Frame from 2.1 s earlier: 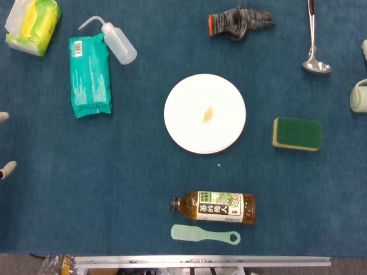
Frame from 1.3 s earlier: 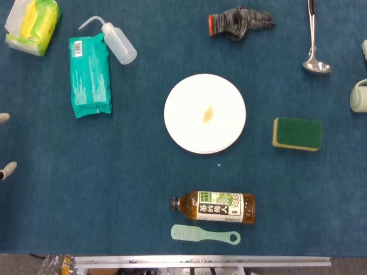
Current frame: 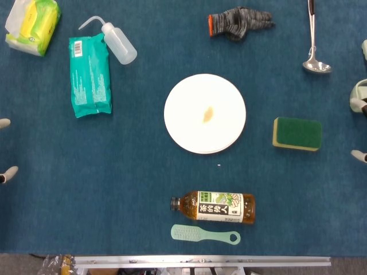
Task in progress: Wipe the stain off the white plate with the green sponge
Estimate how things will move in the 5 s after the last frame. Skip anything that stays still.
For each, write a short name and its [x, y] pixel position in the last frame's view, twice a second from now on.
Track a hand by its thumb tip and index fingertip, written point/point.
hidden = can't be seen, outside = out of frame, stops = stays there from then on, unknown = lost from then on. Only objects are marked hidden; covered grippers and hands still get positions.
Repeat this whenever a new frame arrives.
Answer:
green and yellow sponge: [297, 134] [297, 134] [297, 134] [297, 134] [297, 134] [297, 134] [297, 134] [298, 136] [298, 126] [288, 112] [271, 100]
left robot hand: [16, 168]/[9, 122] [16, 170]/[8, 124] [18, 170]/[11, 124] [19, 171]/[11, 125] [19, 173]/[11, 127] [18, 173]/[10, 128] [17, 174]/[9, 129] stops
right robot hand: [353, 152]/[352, 101] [326, 151]/[320, 101] [312, 157]/[302, 108] [316, 159]/[305, 111] [315, 157]/[305, 109] [313, 156]/[303, 111] [311, 156]/[302, 116] [310, 155]/[304, 121] [309, 146]/[306, 111] [299, 131]/[295, 96] [283, 117]/[278, 83]

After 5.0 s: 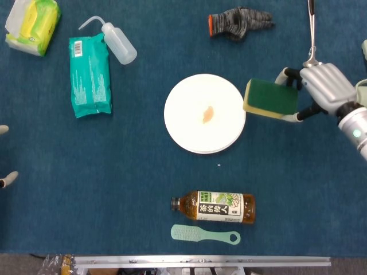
green and yellow sponge: [271, 100] [266, 107] [255, 113] [246, 114] [240, 113] [235, 112] [227, 113] [222, 112] [227, 107] [212, 111] [218, 110]
left robot hand: [16, 174]/[7, 128] [18, 173]/[8, 128] [17, 174]/[7, 129] [17, 175]/[7, 130] [17, 176]/[7, 131] [16, 177]/[6, 133] [16, 178]/[6, 134] [16, 179]/[6, 135] [18, 179]/[7, 135] [15, 180]/[4, 137] [16, 180]/[5, 136]
right robot hand: [283, 117]/[278, 83] [279, 122]/[271, 89] [269, 127]/[259, 97] [260, 127]/[249, 98] [253, 124]/[242, 96] [248, 123]/[236, 95] [242, 123]/[228, 96] [238, 123]/[223, 96] [241, 119]/[227, 91] [229, 121]/[212, 93] [235, 120]/[217, 92]

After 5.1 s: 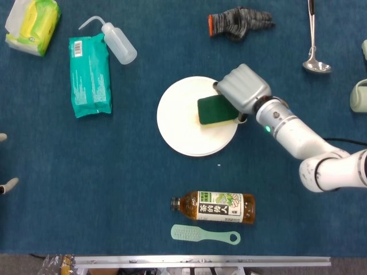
green and yellow sponge: [220, 109] [222, 105] [213, 114] [222, 115] [227, 110] [215, 109] [219, 114] [231, 108] [225, 102] [227, 104] [233, 105]
right robot hand: [236, 120]/[218, 92] [239, 117]/[221, 88] [230, 124]/[211, 97] [238, 126]/[220, 98] [243, 122]/[225, 93] [232, 120]/[214, 92] [236, 125]/[217, 98] [246, 120]/[228, 92] [241, 115]/[224, 86] [242, 117]/[225, 88] [249, 118]/[231, 88]

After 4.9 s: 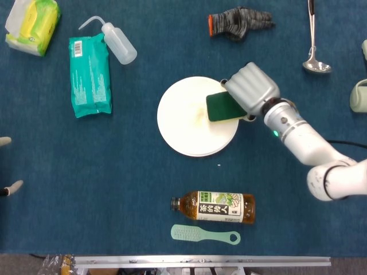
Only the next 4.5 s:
green and yellow sponge: [228, 106] [253, 100] [284, 109] [299, 129] [309, 136] [315, 139] stops
left robot hand: [21, 182]/[10, 140] [24, 178]/[13, 134] [28, 174]/[18, 130] [30, 174]/[20, 130] [30, 174]/[20, 130] [30, 174]/[21, 130] [29, 152]/[17, 105] [33, 131]/[22, 81] [26, 135]/[17, 87] [22, 139]/[11, 91]
right robot hand: [244, 119]/[226, 90] [270, 115]/[253, 82] [299, 126]/[288, 91] [314, 145]/[304, 111] [323, 153]/[313, 114] [332, 159]/[315, 106] [347, 131]/[341, 71] outside outside outside

